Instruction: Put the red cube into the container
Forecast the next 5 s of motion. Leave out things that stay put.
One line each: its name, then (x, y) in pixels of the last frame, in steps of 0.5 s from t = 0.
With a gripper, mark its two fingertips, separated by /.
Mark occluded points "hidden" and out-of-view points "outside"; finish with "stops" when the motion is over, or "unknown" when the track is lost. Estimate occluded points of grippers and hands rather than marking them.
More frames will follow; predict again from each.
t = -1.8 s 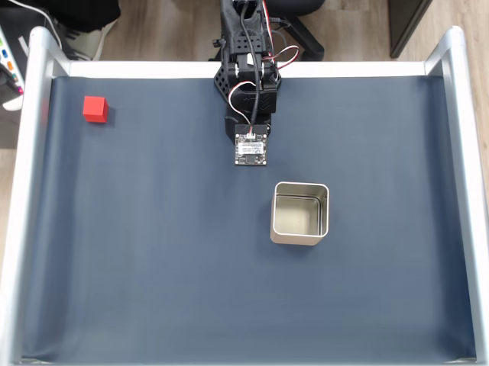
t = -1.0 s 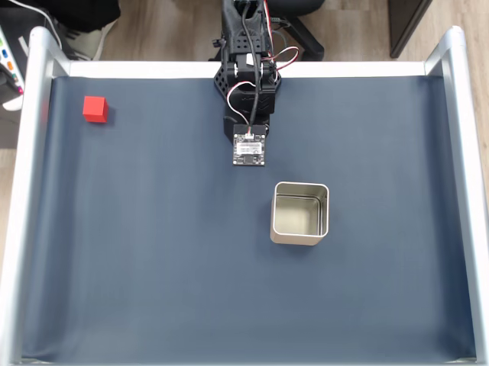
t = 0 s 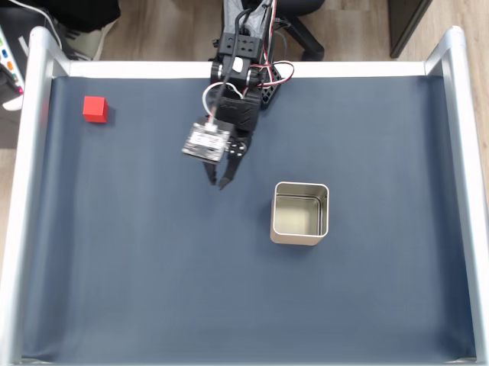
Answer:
gripper: (215, 188)/(215, 188) (148, 153)/(148, 153) (104, 105)/(105, 107) (93, 99)/(95, 117) (93, 103)/(94, 125) (93, 96)/(96, 119) (91, 104)/(93, 131) (91, 91)/(93, 117) (86, 89)/(87, 115) (89, 97)/(90, 124) (93, 101)/(94, 128)

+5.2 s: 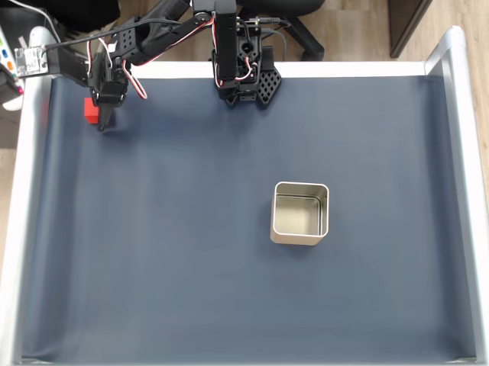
red cube: (96, 111) (97, 107) (96, 111) (105, 136) (169, 159) (234, 182) (286, 201) hidden hidden hidden hidden
gripper: (93, 102)/(95, 128) (92, 102)/(93, 117) (92, 103)/(93, 115) (96, 139)/(102, 152) (158, 176)/(171, 185) (232, 198)/(249, 201) (282, 200)/(299, 199) (292, 209)/(308, 208) stops

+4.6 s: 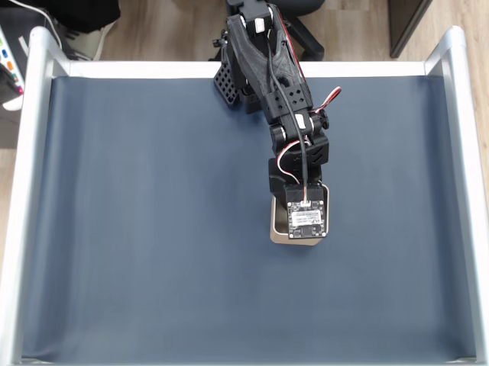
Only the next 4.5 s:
gripper: (294, 210)/(310, 210) (293, 210)/(311, 209) (291, 210)/(312, 210) (293, 212)/(305, 212) (291, 213)/(291, 213) (248, 188)/(248, 188) (242, 181)/(242, 181) (244, 172)/(244, 172) (246, 154)/(246, 154) (242, 154)/(242, 154)

